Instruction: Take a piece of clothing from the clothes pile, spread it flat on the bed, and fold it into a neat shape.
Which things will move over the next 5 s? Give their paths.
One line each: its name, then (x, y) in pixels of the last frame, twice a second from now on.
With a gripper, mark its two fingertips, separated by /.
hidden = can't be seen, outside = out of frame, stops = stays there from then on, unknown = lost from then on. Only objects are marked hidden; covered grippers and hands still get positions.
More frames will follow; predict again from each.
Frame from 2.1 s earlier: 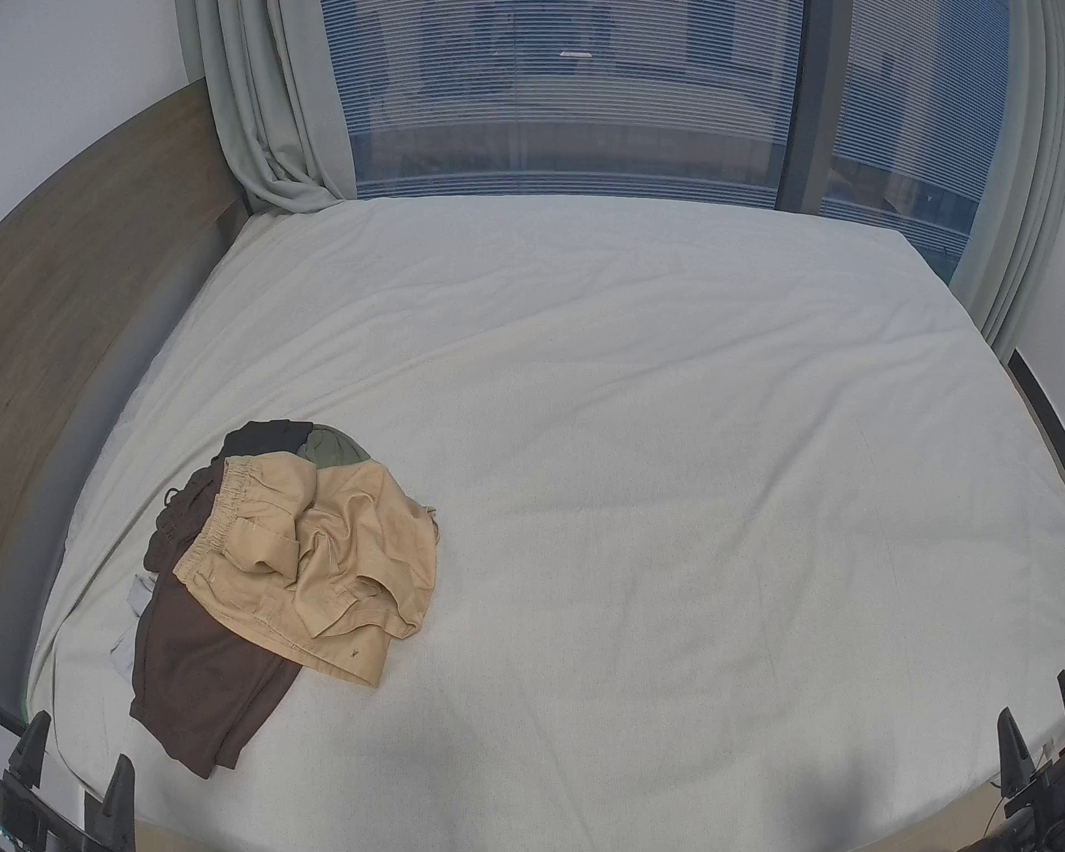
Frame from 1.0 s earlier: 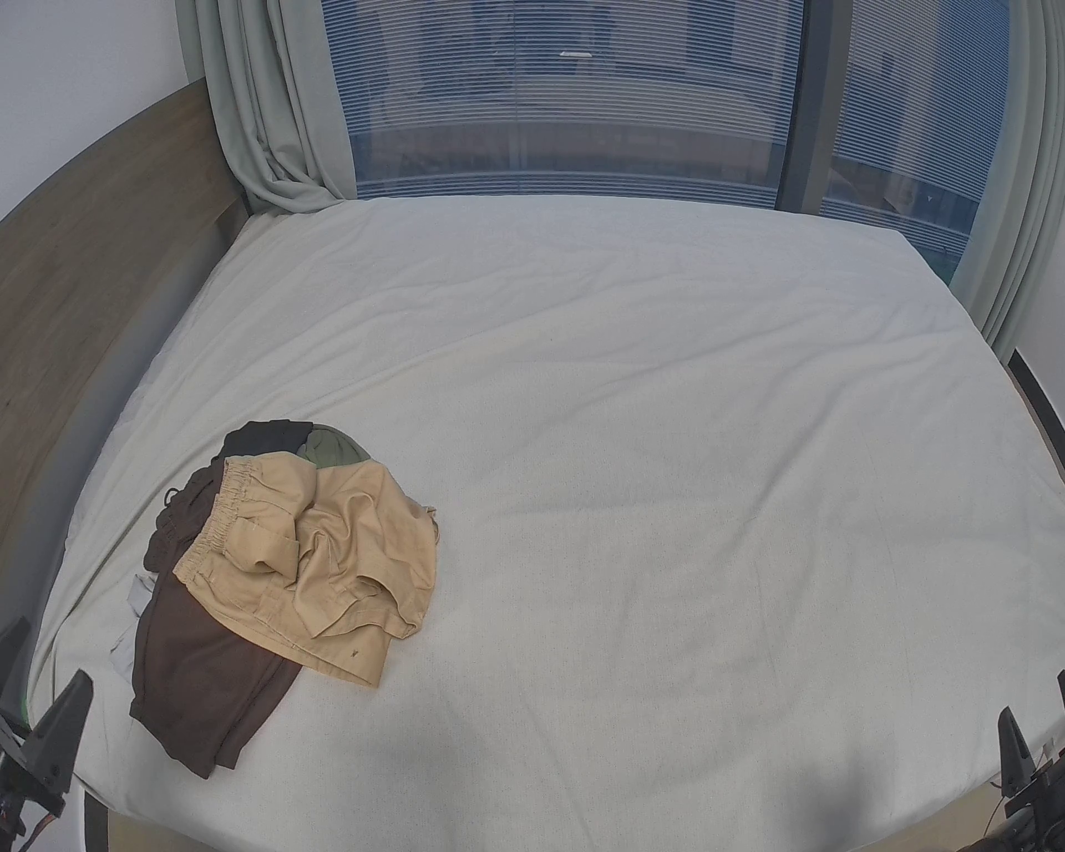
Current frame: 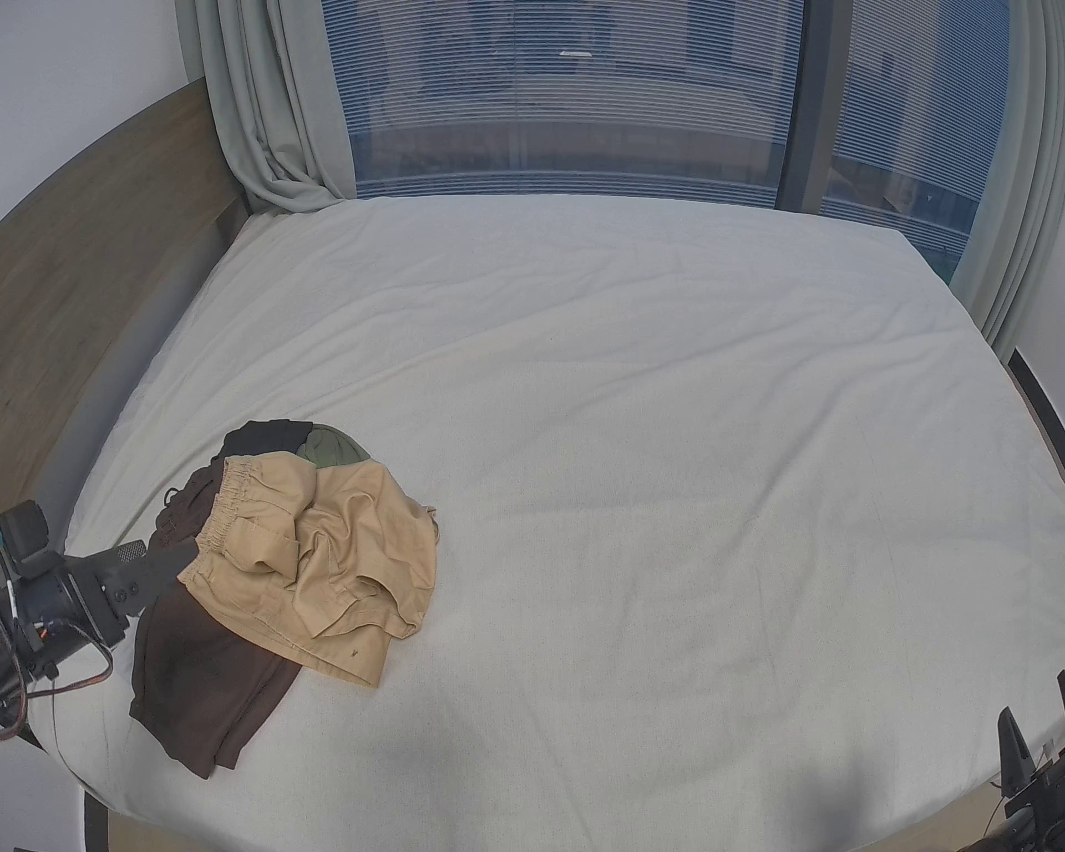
robot's left gripper: (141, 540)/(190, 541) (151, 507)/(193, 497) (164, 490)/(201, 479) (179, 485)/(212, 476) (196, 479)/(229, 473) (224, 491)/(254, 486) (255, 501)/(284, 499) (263, 505)/(291, 507) (281, 524)/(282, 524) (273, 506)/(274, 506) (286, 504)/(287, 505)

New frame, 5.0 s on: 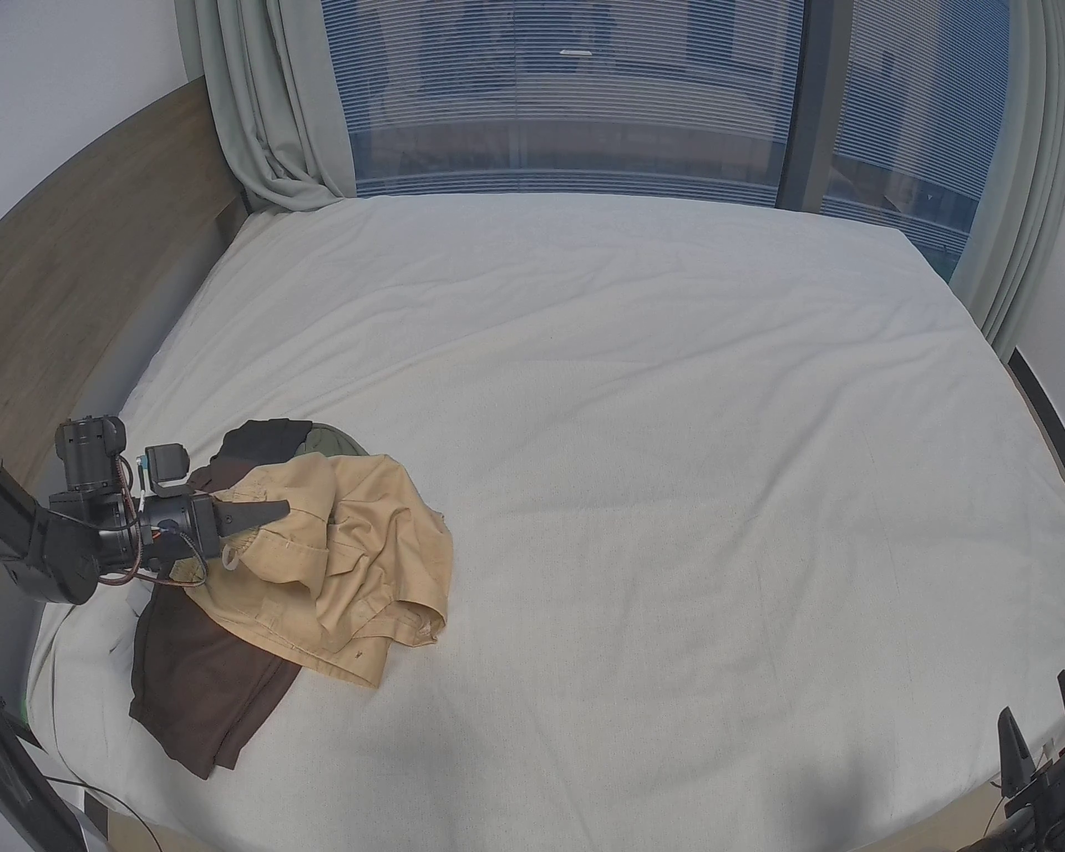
tan drawstring shorts: (325, 562) (330, 564) (335, 556) (393, 519) (445, 507) (498, 495) (551, 483) (621, 489) (701, 481) (676, 489) (574, 523)
robot's left gripper: (286, 504)/(287, 505) (319, 507)/(321, 507) (329, 442)/(330, 440) (360, 350)/(360, 346) (432, 339)/(432, 335) (487, 282)/(485, 276) (549, 236)/(547, 230) (645, 229)/(643, 221) (740, 178)/(738, 168) (568, 263)/(566, 257) (453, 387)/(453, 383)

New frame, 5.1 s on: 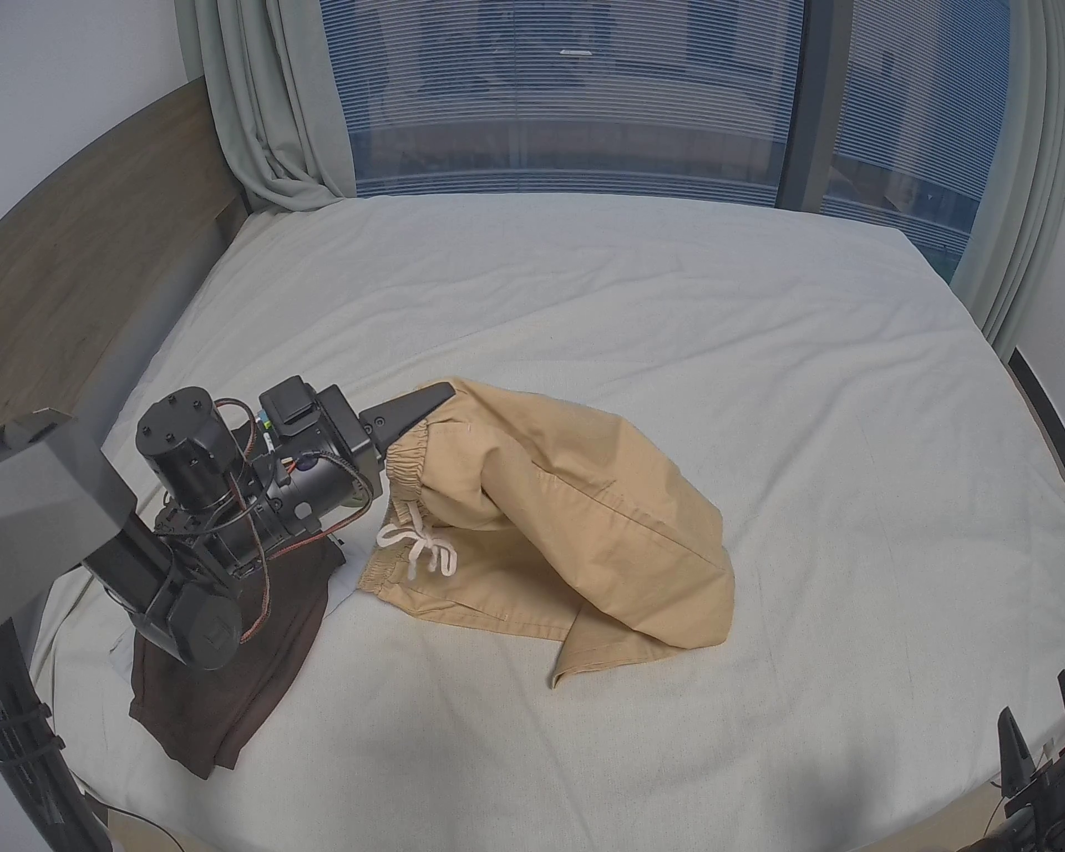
tan drawstring shorts: (554, 529) (548, 538) (539, 541) (534, 551) stops
robot's left gripper: (445, 395)/(445, 391) (410, 423)/(411, 420) (381, 440)/(382, 438) (375, 469)/(376, 468) stops
robot's right gripper: (1010, 705)/(1063, 670) (1010, 705)/(1063, 670) (1009, 705)/(1063, 670) (1009, 705)/(1063, 670) (1031, 686)/outside outside (974, 447)/(1003, 453) (843, 413)/(891, 423) (777, 465)/(827, 479) (744, 473)/(795, 490) (713, 516)/(764, 532)

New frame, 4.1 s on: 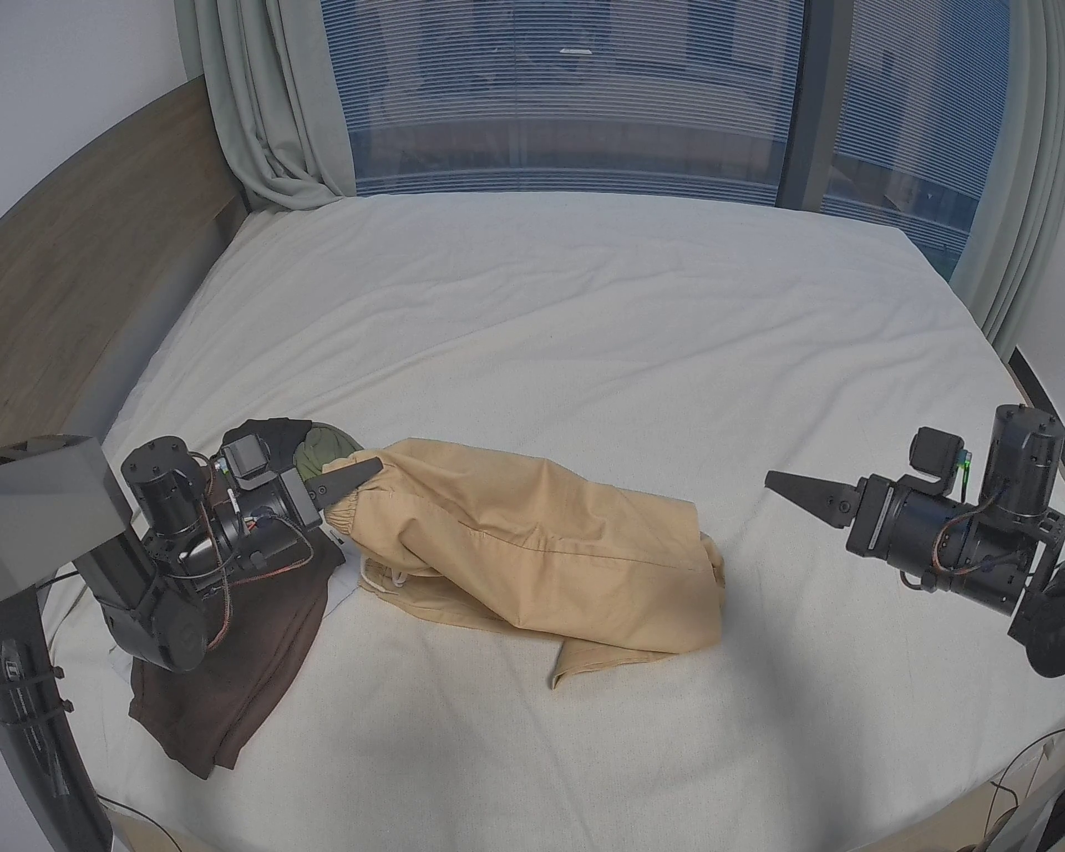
robot's right gripper: (771, 474)/(821, 489) (736, 481)/(787, 497) (709, 521)/(760, 537) (695, 547)/(745, 563) (683, 559)/(732, 576) (672, 561)/(720, 579) (673, 543)/(721, 563) (663, 548)/(711, 568) (653, 543)/(695, 563) (658, 529)/(695, 550) (679, 543)/(717, 563)

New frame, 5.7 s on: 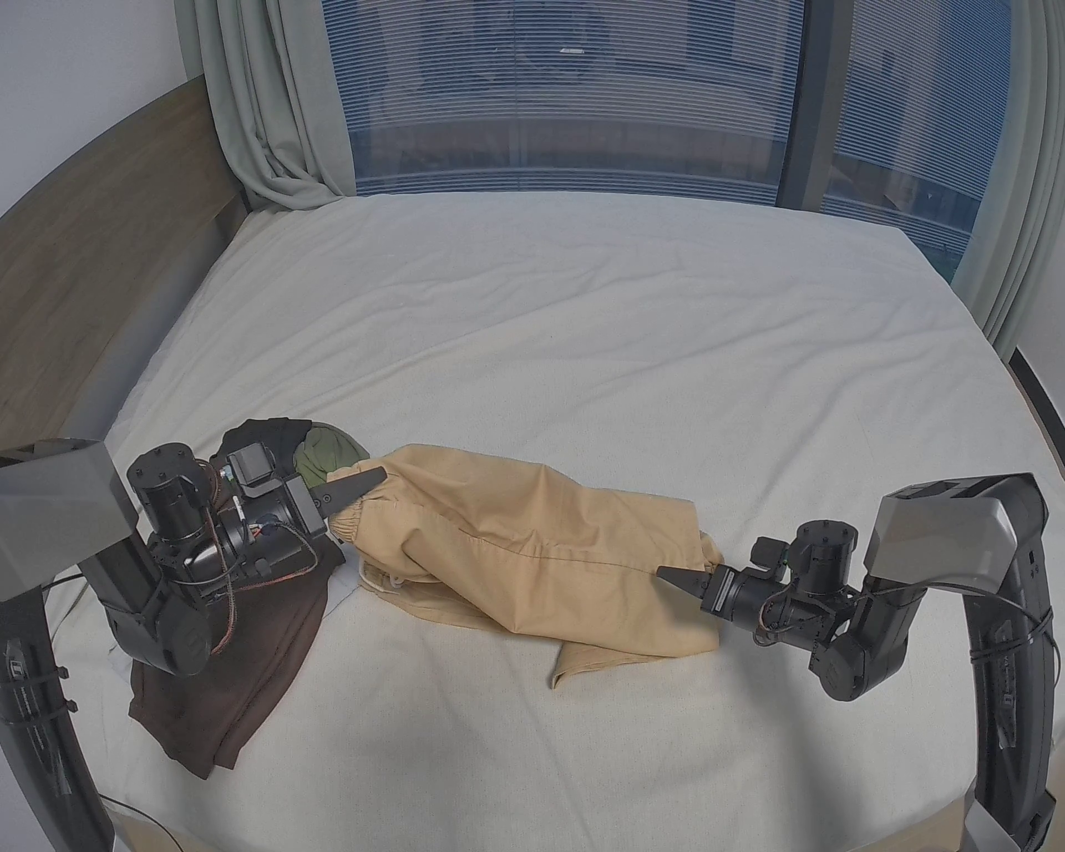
tan drawstring shorts: (532, 554) (534, 556) (536, 557) (534, 557) (534, 557) (536, 557) (539, 555) (543, 545) (545, 530) (545, 517) (543, 505)
robot's left gripper: (380, 473)/(381, 472) (381, 476)/(383, 475) (383, 483)/(384, 482) (383, 483)/(384, 482) (383, 483)/(384, 482) (383, 483)/(385, 482) (384, 480)/(385, 479) (378, 460)/(379, 460) (362, 426)/(363, 426) (346, 399)/(347, 399) (326, 381)/(327, 381)
robot's right gripper: (663, 568)/(689, 579) (685, 569)/(687, 570) (692, 583)/(694, 584) (665, 561)/(689, 572) (643, 563)/(672, 572) (666, 557)/(667, 557) (685, 527)/(686, 528) (706, 485)/(707, 485) (724, 453)/(725, 454) (744, 428)/(745, 428) (761, 405)/(762, 406)

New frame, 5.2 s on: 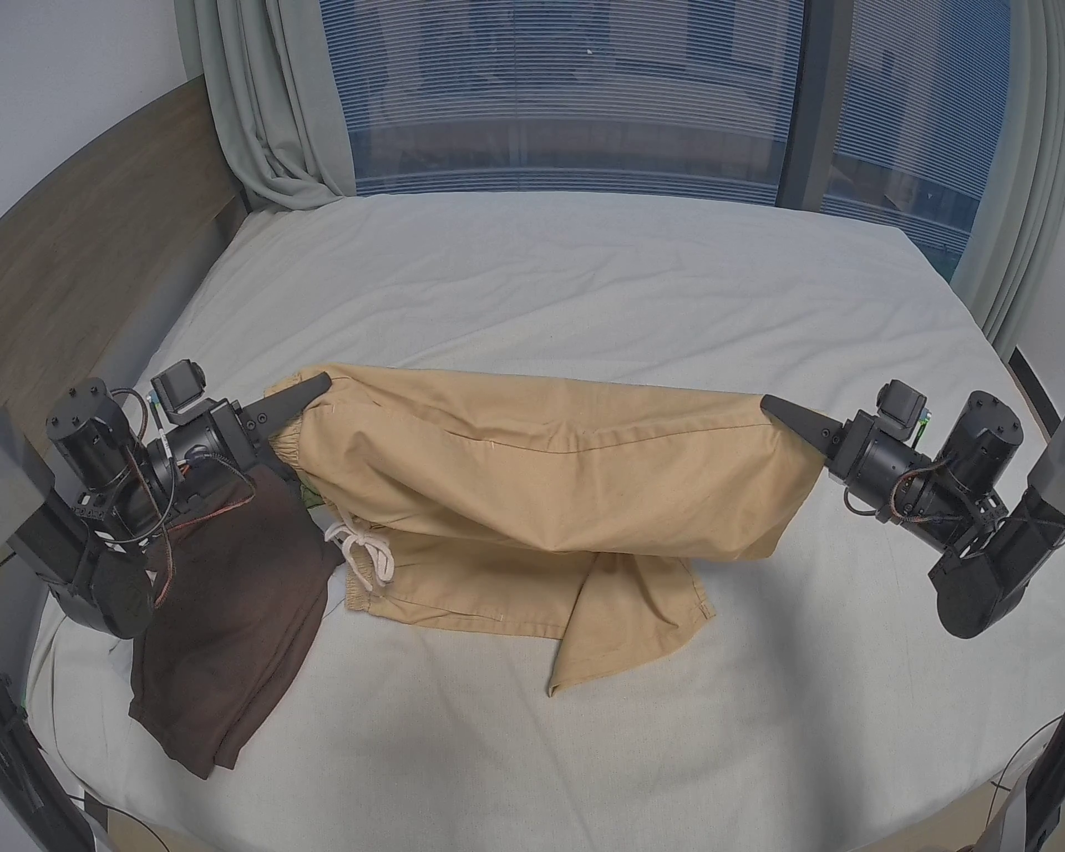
tan drawstring shorts: (543, 501) (542, 496) (541, 492) (540, 488) (538, 482) (531, 477) (523, 491) (516, 506) (510, 515) (508, 521) (509, 527)
robot's left gripper: (322, 379)/(323, 378) (313, 377)/(314, 376) (313, 382)/(314, 381) (341, 374)/(343, 373) (330, 334)/(332, 333) (327, 327)/(329, 326) (344, 328)/(345, 327) (348, 340)/(360, 329) (352, 361)/(378, 329) (316, 379)/(350, 347) (309, 441)/(344, 415)
robot's right gripper: (768, 397)/(769, 398) (786, 376)/(787, 377) (793, 369)/(793, 370) (743, 386)/(744, 387) (759, 344)/(760, 345) (757, 331)/(759, 332) (745, 338)/(746, 339) (733, 350)/(738, 355) (719, 370)/(747, 388) (716, 450)/(747, 462) (714, 489)/(748, 497)

